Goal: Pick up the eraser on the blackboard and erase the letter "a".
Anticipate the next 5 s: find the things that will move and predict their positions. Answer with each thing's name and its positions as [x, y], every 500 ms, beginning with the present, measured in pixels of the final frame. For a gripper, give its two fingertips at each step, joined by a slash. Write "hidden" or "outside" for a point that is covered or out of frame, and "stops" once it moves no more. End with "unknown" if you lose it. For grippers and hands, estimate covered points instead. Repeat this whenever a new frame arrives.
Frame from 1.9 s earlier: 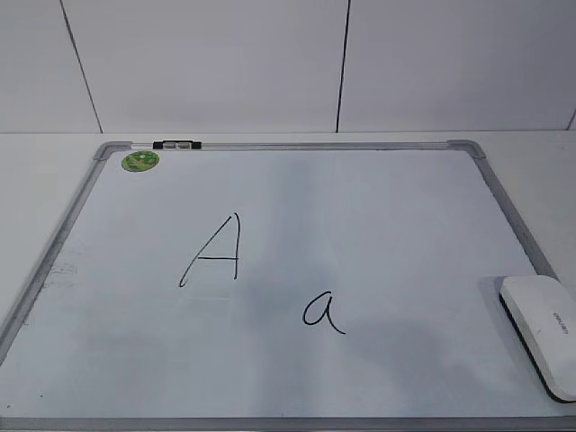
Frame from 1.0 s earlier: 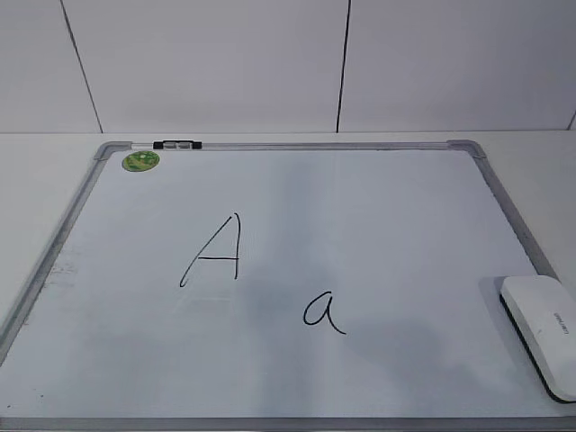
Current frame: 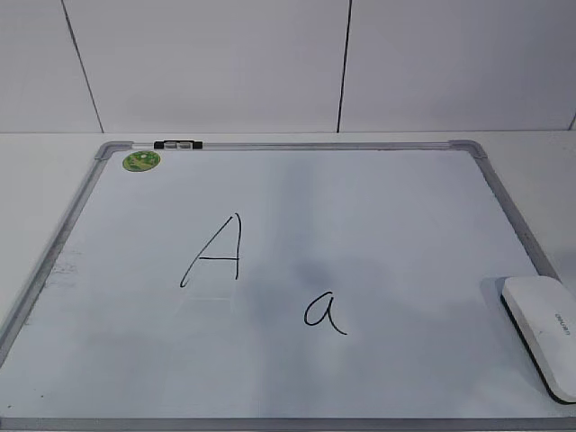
robot's right gripper: outside outside outside outside outside [557, 344]/outside [542, 348]/outside [535, 348]/outside [534, 344]/outside [527, 351]/outside [523, 349]/outside

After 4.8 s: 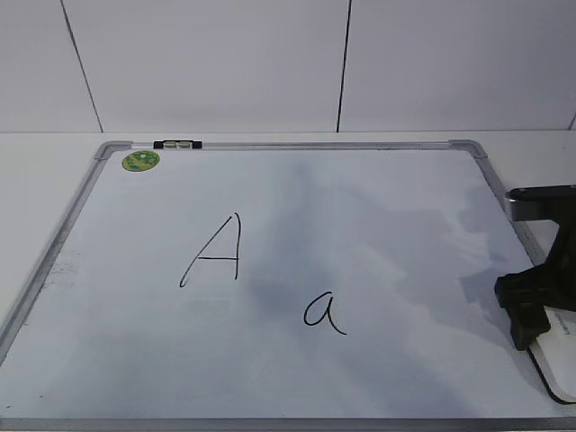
white board eraser: [551, 337] [551, 336] [554, 333] [557, 330] [554, 297] [515, 246] [467, 237] [451, 252] [435, 266] [426, 274] [426, 274]
robot's left gripper: outside outside outside outside outside outside outside outside outside outside [47, 186]/[69, 184]
robot's right gripper: [522, 349]/outside [527, 349]/outside [528, 349]/outside [531, 349]/outside [541, 307]/outside [485, 238]/[543, 236] [403, 266]/[455, 252] [392, 281]/[441, 260] stops

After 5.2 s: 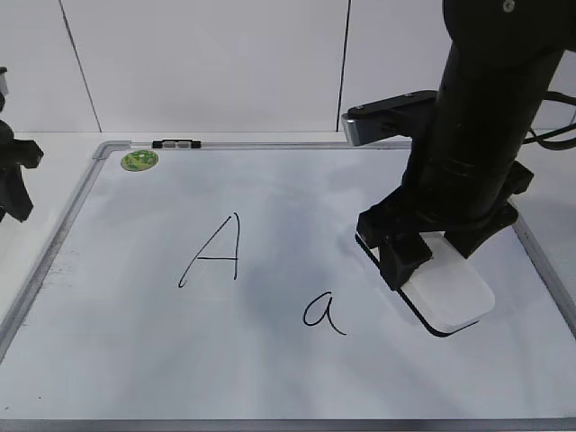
white board eraser: [426, 274] [426, 274] [426, 274] [422, 287] [405, 302] [387, 308] [377, 308] [375, 299] [373, 289] [376, 273] [419, 209]
robot's left gripper: [68, 199]/[88, 198] [92, 228]/[110, 227] [97, 237]/[114, 236] [107, 236]/[109, 236] stops
robot's right gripper: [393, 281]/[442, 259] [393, 281]/[442, 259] [393, 281]/[442, 259] [392, 283]/[441, 261] [379, 325]/[424, 302] [351, 313]/[394, 293] [338, 329]/[378, 302] [304, 361]/[343, 325] [335, 313]/[375, 287] [335, 266]/[378, 246] [363, 180]/[412, 166]

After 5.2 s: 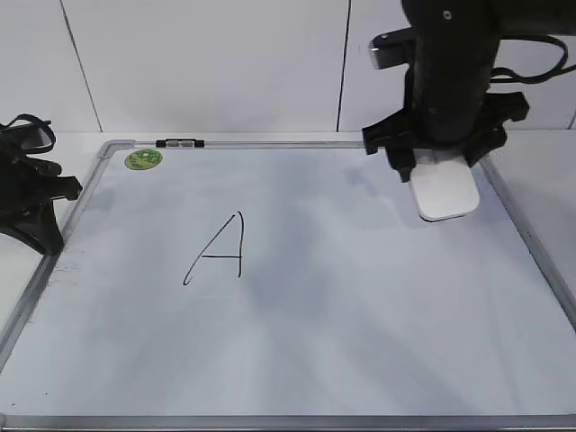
white board eraser: [440, 178] [513, 187] [532, 203] [519, 225] [516, 235] [513, 236] stops
robot's left gripper: [111, 235]/[112, 235] [111, 235]/[112, 235] [111, 235]/[112, 235] [111, 235]/[112, 235] [111, 235]/[113, 235] [111, 235]/[113, 235] [111, 235]/[113, 235] [110, 235]/[113, 235] [98, 229]/[123, 226] [76, 166]/[105, 163] [34, 100]/[65, 97]
robot's right gripper: [409, 177]/[460, 165] [487, 192]/[540, 187] [504, 210]/[554, 209] [495, 230]/[543, 228] [491, 240]/[539, 239] [487, 240]/[535, 241] [480, 240]/[536, 241] [481, 240]/[538, 240] [479, 219]/[535, 219] [484, 183]/[540, 183] [521, 90]/[574, 93]

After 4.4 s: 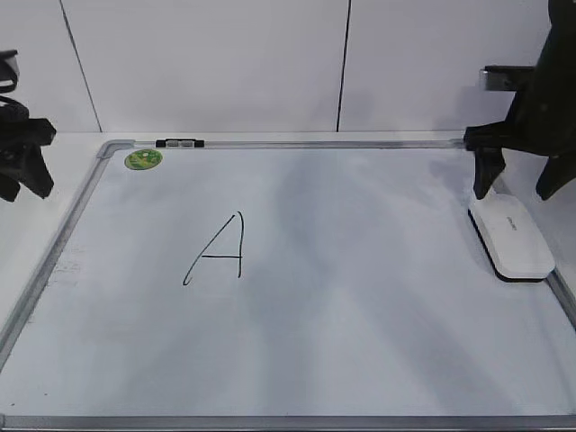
robot's left gripper: [81, 178]/[109, 175] [46, 117]/[77, 114] outside outside stops
robot's right gripper: [481, 196]/[538, 196] [510, 113]/[561, 115] outside outside outside stops

